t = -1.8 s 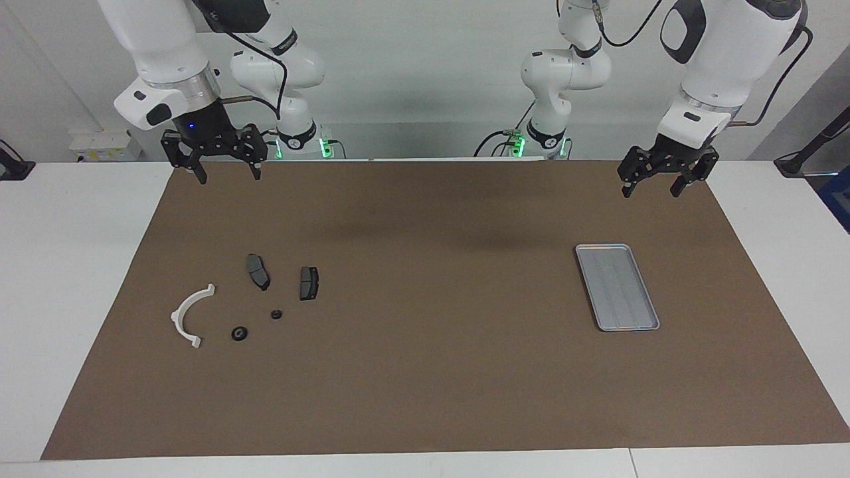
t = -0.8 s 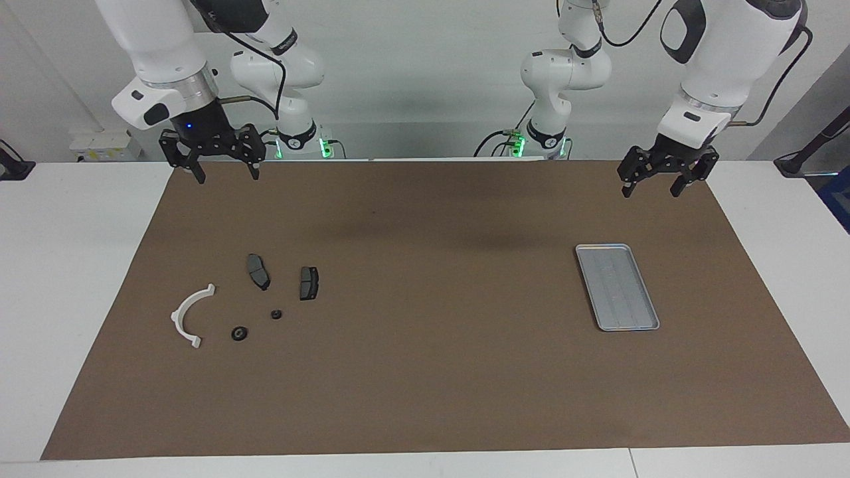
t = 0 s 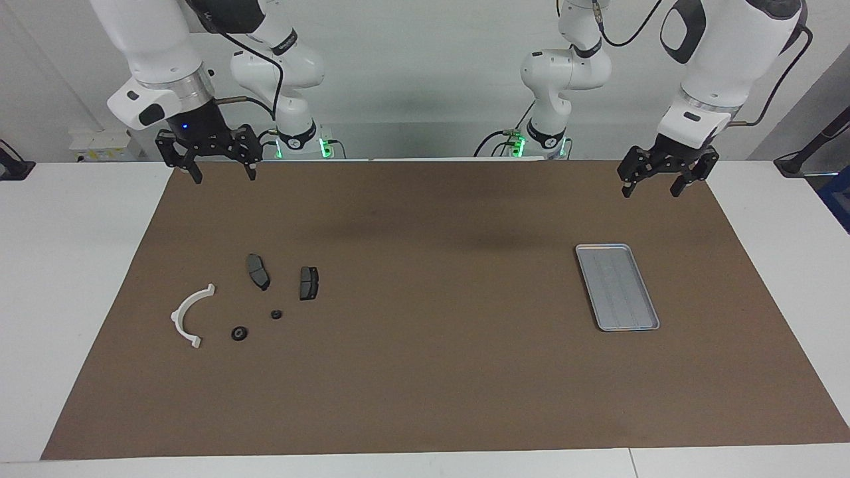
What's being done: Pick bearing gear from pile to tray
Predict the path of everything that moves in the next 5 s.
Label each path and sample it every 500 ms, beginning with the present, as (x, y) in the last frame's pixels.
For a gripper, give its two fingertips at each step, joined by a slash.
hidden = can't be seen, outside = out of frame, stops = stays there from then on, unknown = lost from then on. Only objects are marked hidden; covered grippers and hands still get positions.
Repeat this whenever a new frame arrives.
robot's right gripper: (201, 180)/(251, 177) (205, 180)/(254, 177) (210, 184)/(257, 182) (214, 192)/(260, 191) (218, 199)/(263, 198) (220, 213)/(265, 212) (224, 231)/(267, 230) (222, 235)/(266, 234) (219, 247)/(261, 248) (216, 278)/(258, 279) (217, 298)/(255, 306)

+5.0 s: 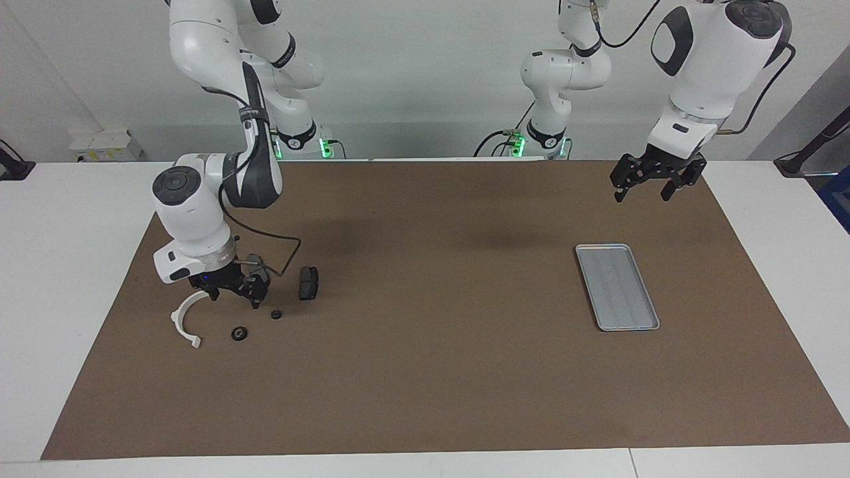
larger black bearing gear: (239, 333) (239, 333) (239, 333) (239, 333) (239, 333) (238, 333) (235, 333) (229, 328) (227, 303) (262, 253) (331, 213)
robot's left gripper: (621, 199)/(664, 197) (616, 201)/(660, 199) (605, 207)/(648, 205) (605, 208)/(647, 206) (604, 210)/(646, 208) (603, 212)/(645, 210) (600, 214)/(642, 212) (598, 214)/(640, 212) (600, 215)/(642, 213) (615, 215)/(656, 212) (613, 215)/(654, 212)
robot's right gripper: (217, 298)/(255, 306) (221, 312)/(256, 324) (222, 322)/(255, 336) (220, 319)/(249, 333) (221, 320)/(251, 333) (230, 325)/(248, 333) (233, 327)/(244, 333) (229, 325)/(241, 330) (218, 301)/(232, 306) (255, 243)/(270, 246) (328, 208)/(343, 212)

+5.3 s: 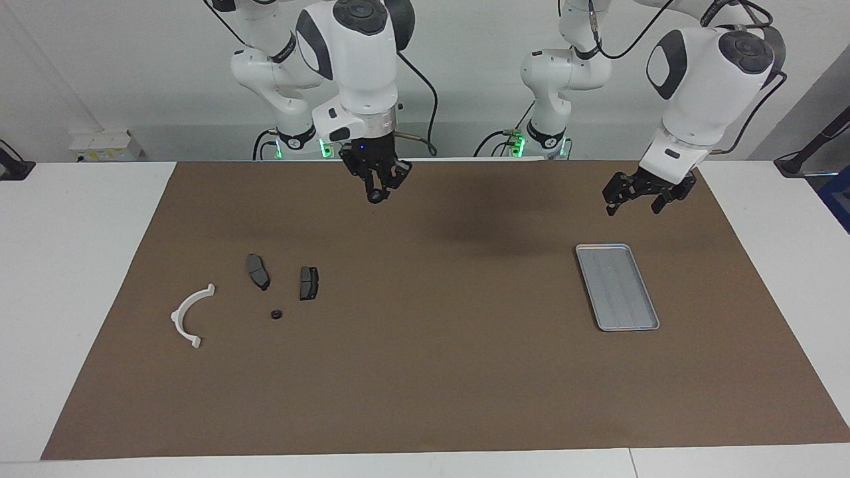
larger black bearing gear: (376, 197) (427, 193) (438, 203) (438, 210) (436, 222) stops
robot's left gripper: (613, 213)/(654, 209) (611, 215)/(653, 212) (610, 222)/(652, 219) (600, 236)/(641, 234) (597, 242)/(638, 240) (590, 242)/(630, 240) (580, 241)/(620, 239) (481, 221)/(520, 217) (484, 222)/(523, 217) (452, 215)/(489, 210) (440, 216)/(475, 212)
robot's right gripper: (370, 191)/(384, 196) (423, 189)/(435, 194) (435, 200)/(446, 204) (433, 204)/(444, 208) (434, 221)/(444, 225) (433, 221)/(445, 226) (422, 214)/(452, 230) (392, 217)/(427, 232) (333, 237)/(375, 247) (262, 261)/(307, 266) (246, 284)/(289, 288)

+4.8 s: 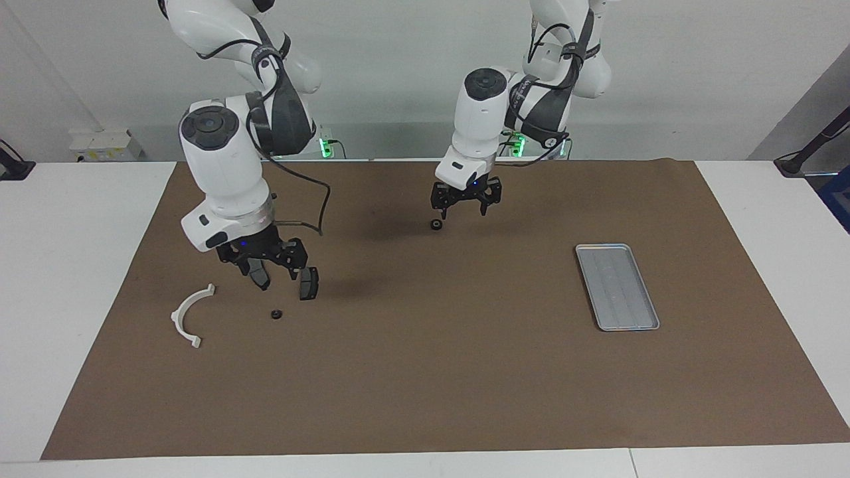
larger black bearing gear: (436, 224) (436, 224) (436, 224) (436, 224) (436, 224) (436, 224) (437, 225) (443, 227) (449, 230) (518, 248) (616, 260)
robot's left gripper: (445, 219)/(481, 214) (429, 212)/(463, 208) (421, 217)/(453, 213) (422, 222)/(453, 217) (422, 223)/(454, 219) (421, 222)/(452, 218) (421, 224)/(449, 220) (429, 225)/(441, 224) (430, 228)/(442, 226) (507, 246)/(520, 244) (620, 259)/(635, 259)
robot's right gripper: (248, 272)/(293, 276) (243, 300)/(285, 304) (242, 314)/(282, 319) (246, 325)/(285, 331) (262, 325)/(298, 332) (262, 319)/(294, 329) (261, 315)/(289, 325) (262, 314)/(287, 323) (267, 315)/(286, 323) (274, 317)/(285, 321) (275, 317)/(284, 321)

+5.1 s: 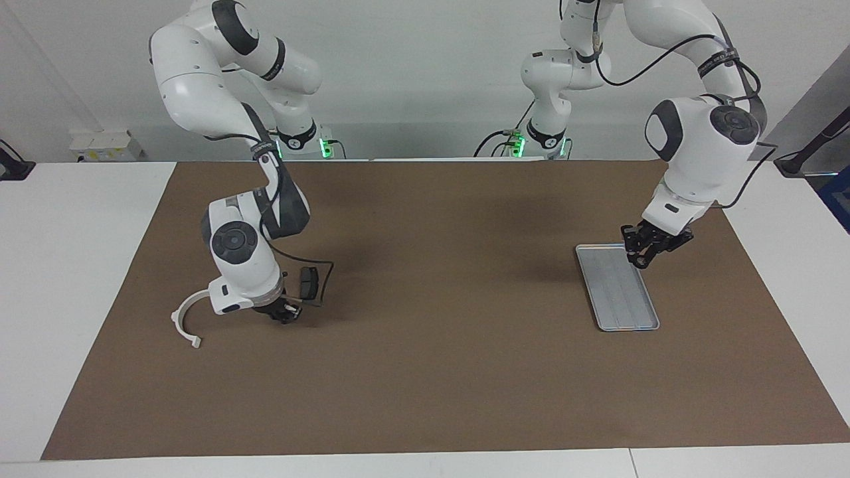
larger black bearing gear: (640, 263) (633, 269) (616, 268) (609, 268) stops
smaller black bearing gear: hidden (279, 308) (299, 282) (368, 254) (433, 233) (459, 232) (459, 238) (456, 244) stops
robot's left gripper: (633, 259)/(648, 258) (627, 266)/(640, 266) (610, 266)/(623, 266) (604, 265)/(616, 266) (603, 265)/(615, 265) (597, 264)/(621, 264) (601, 266)/(637, 266) (605, 268)/(641, 268) (604, 269)/(640, 269) (579, 272)/(615, 270) (496, 262)/(531, 258)
robot's right gripper: (275, 317)/(284, 321) (269, 306)/(279, 309) (286, 276)/(297, 279) (361, 250)/(371, 254) (426, 229)/(436, 234) (453, 230)/(461, 234) (457, 246)/(464, 250) (451, 249)/(458, 253) (441, 248)/(459, 257) (401, 247)/(434, 264) (333, 247)/(375, 257)

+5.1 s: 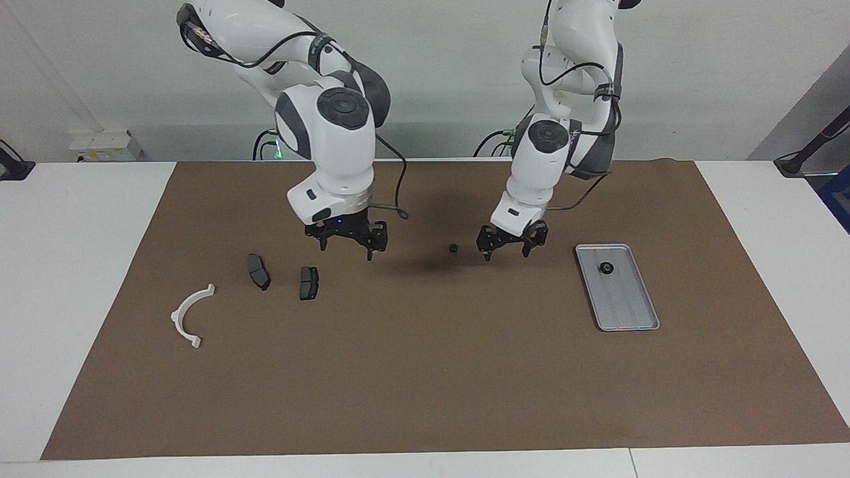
smaller black bearing gear: (453, 248) (453, 248) (453, 248) (453, 248) (453, 248) (455, 249) (478, 250) (581, 250) (625, 270) (625, 287) (622, 296)
robot's left gripper: (488, 260)/(523, 255) (454, 247)/(487, 242) (445, 249)/(477, 244) (440, 248)/(472, 244) (443, 249)/(472, 245) (451, 250)/(463, 248) (463, 255)/(471, 254) (581, 249)/(591, 249) (636, 270)/(646, 270) (622, 288)/(631, 288) (619, 297)/(629, 298)
robot's right gripper: (324, 248)/(366, 257) (290, 250)/(334, 256) (294, 254)/(342, 258) (280, 267)/(331, 257) (252, 280)/(301, 261) (234, 290)/(273, 265) (217, 285)/(260, 260) (219, 231)/(274, 216) (248, 174)/(301, 176) (236, 172)/(287, 178) (249, 169)/(298, 173)

